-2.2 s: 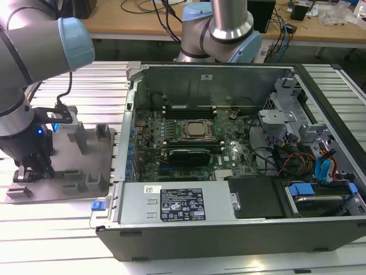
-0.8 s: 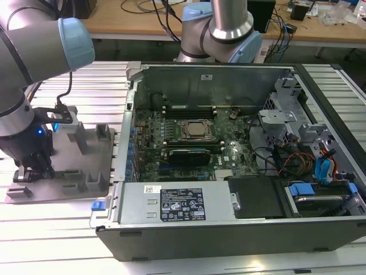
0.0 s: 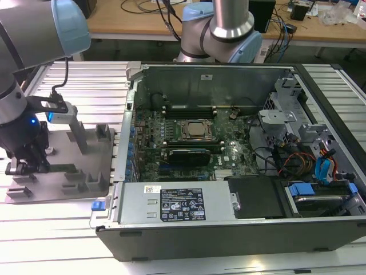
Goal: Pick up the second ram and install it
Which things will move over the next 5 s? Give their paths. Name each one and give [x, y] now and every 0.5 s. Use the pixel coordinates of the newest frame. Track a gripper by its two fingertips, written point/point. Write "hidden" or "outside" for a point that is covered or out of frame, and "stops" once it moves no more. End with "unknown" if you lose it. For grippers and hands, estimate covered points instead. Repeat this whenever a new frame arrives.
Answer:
green RAM stick: [43, 169] [41, 166] [39, 163] [36, 160] [34, 157] [31, 153] [28, 149] [25, 145] [22, 141] [17, 134] [11, 126]
black two-finger gripper: [43, 171]/[44, 167] [41, 168]/[42, 164] [39, 166]/[40, 161] [36, 163]/[37, 158] [34, 159]/[35, 155] [31, 156]/[32, 151] [27, 152]/[29, 147] [24, 148]/[26, 143] [21, 143]/[22, 139] [16, 137]/[17, 132] [10, 129]/[11, 124]

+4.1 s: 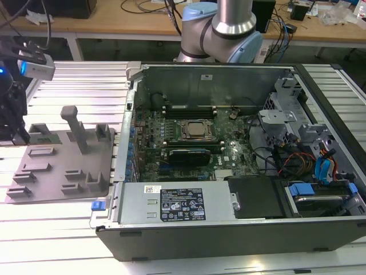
green RAM stick: [21, 140] [15, 132] [10, 125] [4, 117] [0, 109] [0, 103] [0, 103] [5, 103] [20, 103] [35, 103] [49, 103]
black two-finger gripper: [20, 143]/[22, 138] [14, 135]/[16, 130] [9, 127]/[10, 123] [3, 120]/[5, 115] [0, 113]/[0, 109] outside outside [5, 105]/[6, 101] [20, 105]/[21, 101] [35, 105]/[37, 101] [49, 105]/[50, 100]

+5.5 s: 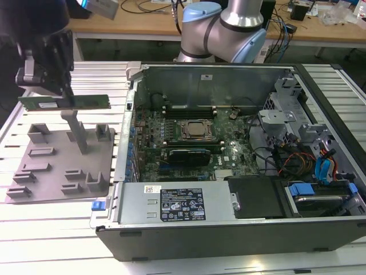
green RAM stick: [65, 103] [84, 102] [103, 102] [122, 101] [134, 100] [146, 100] [158, 100] [171, 99] [183, 99] [196, 98] [202, 99]
black two-finger gripper: [65, 105]/[66, 100] [84, 104]/[86, 100] [103, 104]/[104, 99] [122, 104]/[123, 99] [134, 103]/[135, 98] [146, 102]/[147, 98] [159, 102]/[159, 97] [172, 101]/[172, 97] [185, 101]/[184, 96] [197, 100]/[197, 96] [203, 101]/[202, 96]

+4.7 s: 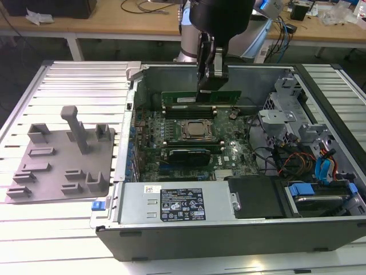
green RAM stick: [201, 98] [202, 99] [203, 100] [203, 101] [204, 102] [206, 105] [206, 106] [207, 108] stops
black two-finger gripper: [202, 100]/[202, 96] [203, 101]/[203, 97] [204, 102]/[204, 98] [205, 103]/[204, 99] [206, 104]/[205, 99] [207, 107]/[206, 102] [208, 108]/[207, 104] [208, 110]/[208, 105] stops

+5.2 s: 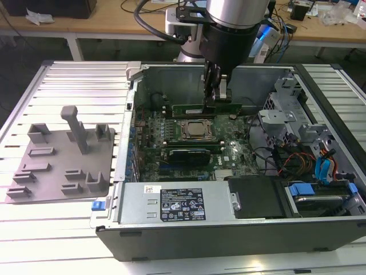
green RAM stick: [207, 110] [206, 114] [206, 116] [206, 118] [206, 119] [205, 120] [205, 122] [205, 123] [204, 125] stops
black two-finger gripper: [209, 112]/[208, 107] [208, 115]/[207, 111] [207, 118]/[207, 113] [207, 119]/[207, 115] [207, 121]/[206, 116] [207, 122]/[206, 117] [207, 123]/[206, 119] [206, 125]/[206, 120] [206, 126]/[205, 122] stops

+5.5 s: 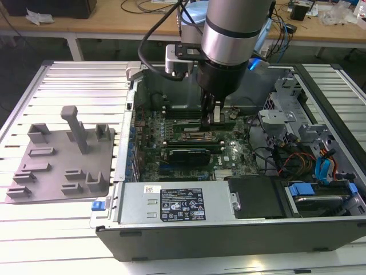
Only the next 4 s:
black two-finger gripper: [205, 129]/[204, 125] [205, 130]/[204, 125] [204, 130]/[204, 125] [203, 129]/[203, 125] [203, 129]/[202, 125] [202, 131]/[202, 126] [202, 132]/[201, 128] [201, 133]/[201, 129] [201, 135]/[200, 131]

